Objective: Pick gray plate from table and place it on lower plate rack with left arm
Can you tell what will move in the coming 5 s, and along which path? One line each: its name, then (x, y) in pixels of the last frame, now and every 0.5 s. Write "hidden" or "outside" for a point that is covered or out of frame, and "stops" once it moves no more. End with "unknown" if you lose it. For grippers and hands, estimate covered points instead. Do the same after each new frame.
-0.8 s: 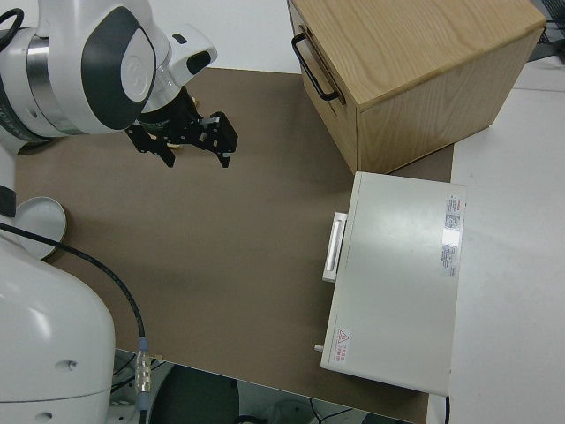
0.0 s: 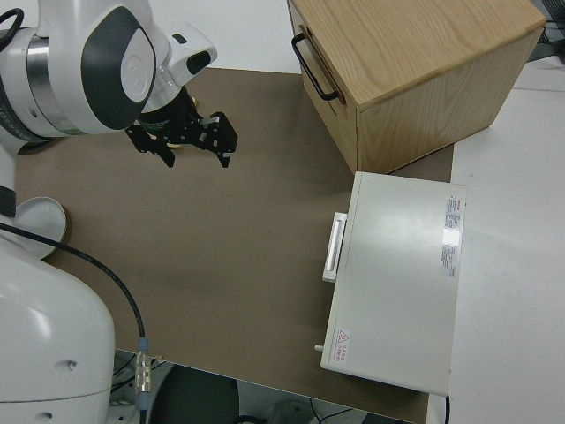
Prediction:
gray plate: (35, 229) (35, 229) (33, 223) (28, 210) (23, 196) hidden hidden hidden hidden hidden hidden

